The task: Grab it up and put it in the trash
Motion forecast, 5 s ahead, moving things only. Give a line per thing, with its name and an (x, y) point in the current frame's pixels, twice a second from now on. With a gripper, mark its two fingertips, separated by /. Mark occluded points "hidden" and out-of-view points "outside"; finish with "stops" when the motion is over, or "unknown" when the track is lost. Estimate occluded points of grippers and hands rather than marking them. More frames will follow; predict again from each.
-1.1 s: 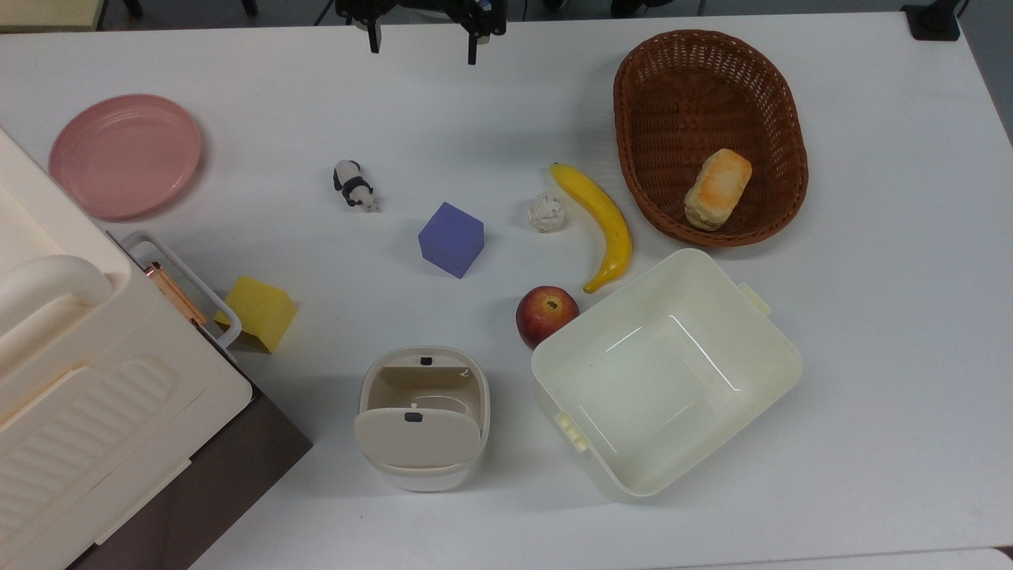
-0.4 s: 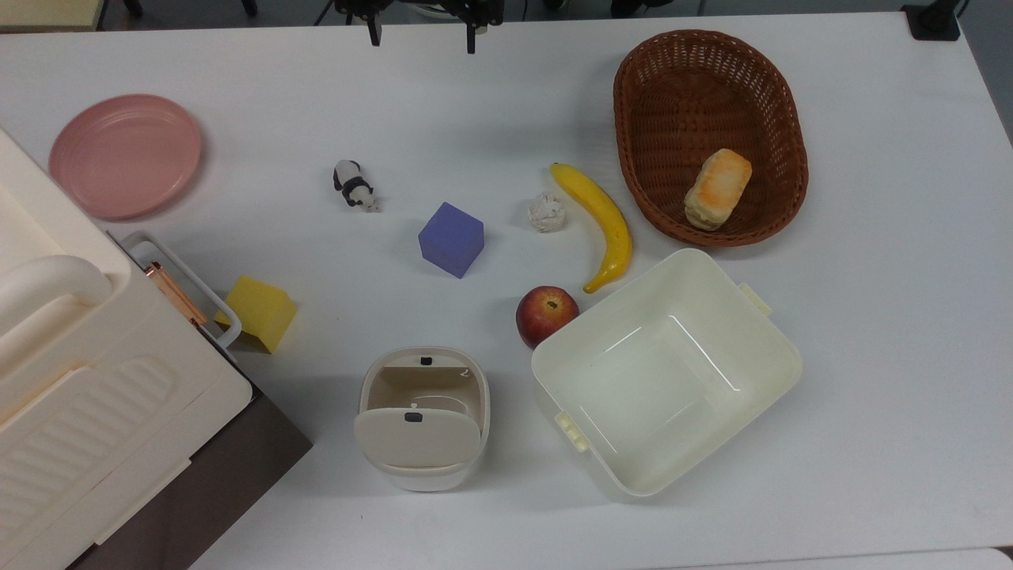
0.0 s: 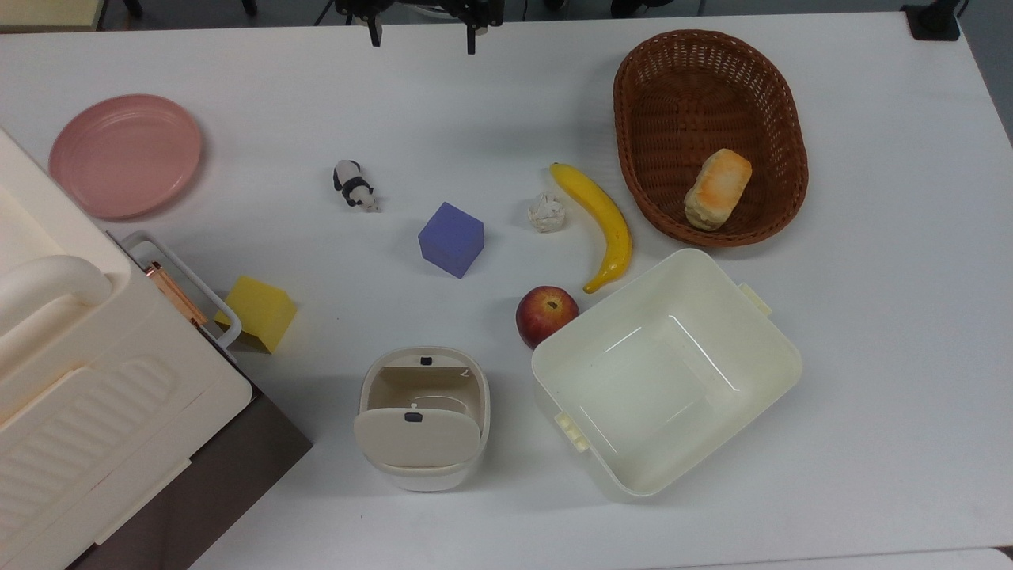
crumpled white paper ball: (548, 212) (548, 212) (548, 212) (548, 212) (548, 212) (548, 212) (548, 212) (548, 212) (542, 212) (532, 213) (521, 225)
gripper: (381, 41)/(467, 48) (405, 67)/(487, 78) (435, 84)/(509, 102) (480, 119)/(540, 151) (502, 155)/(559, 187) (498, 168)/(555, 200) (510, 181)/(567, 211) (512, 191)/(570, 220) (509, 198)/(560, 224) (523, 214)/(535, 221) (521, 225)/(534, 232)

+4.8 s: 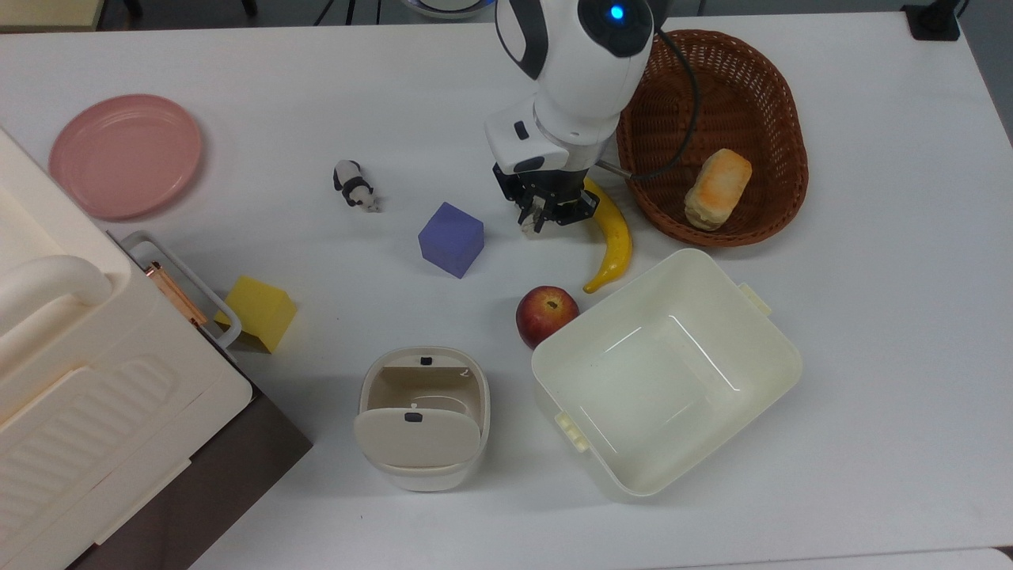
crumpled white paper ball: (533, 218) (496, 238) (420, 270) (384, 316) (397, 363) hidden hidden (415, 418) stops
gripper: (524, 219)/(537, 225) (496, 237)/(509, 244) (411, 268)/(423, 274) (367, 313)/(381, 317) (391, 374)/(405, 377) (382, 380)/(416, 388) (358, 368)/(443, 387) (359, 333)/(448, 352) (347, 195)/(433, 223) (378, 55)/(463, 77) (359, 29)/(444, 43)

